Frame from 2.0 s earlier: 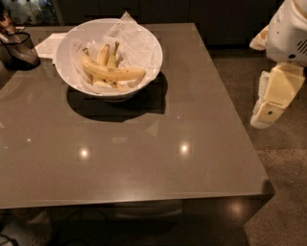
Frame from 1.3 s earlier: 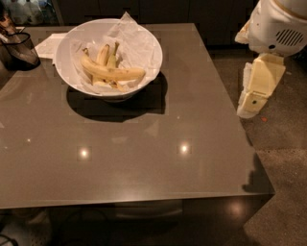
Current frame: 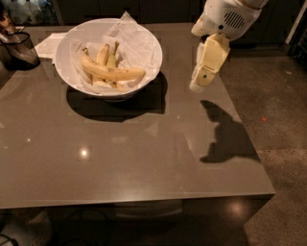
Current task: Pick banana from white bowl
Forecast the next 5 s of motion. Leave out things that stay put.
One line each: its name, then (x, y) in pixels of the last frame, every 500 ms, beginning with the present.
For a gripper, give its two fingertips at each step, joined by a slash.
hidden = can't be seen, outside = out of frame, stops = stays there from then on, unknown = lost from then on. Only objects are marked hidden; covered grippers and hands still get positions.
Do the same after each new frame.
robot gripper: (195, 90)/(193, 31) (169, 70)/(169, 18) (154, 67)/(153, 16) (136, 62)/(135, 16) (124, 57)/(124, 17) (118, 61)/(119, 23) (115, 66)/(116, 31) (113, 68)/(114, 34) (111, 70)/(112, 38) (110, 72)/(111, 41) (110, 74)/(111, 43)

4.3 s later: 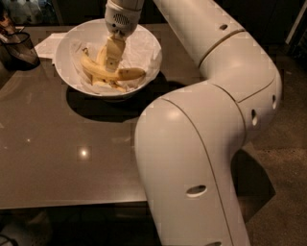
yellow banana: (110, 72) (110, 72) (110, 72) (110, 72) (110, 72) (110, 72) (110, 72) (112, 72) (112, 73) (109, 65) (105, 61)
robot gripper: (110, 71)/(111, 40) (110, 73)/(111, 42) (111, 75)/(111, 45) (110, 78)/(110, 49) (110, 81)/(111, 54) (110, 81)/(112, 61) (110, 82)/(113, 66) (111, 83)/(113, 68) (110, 84)/(113, 69) (110, 75)/(112, 61) (108, 73)/(110, 58)

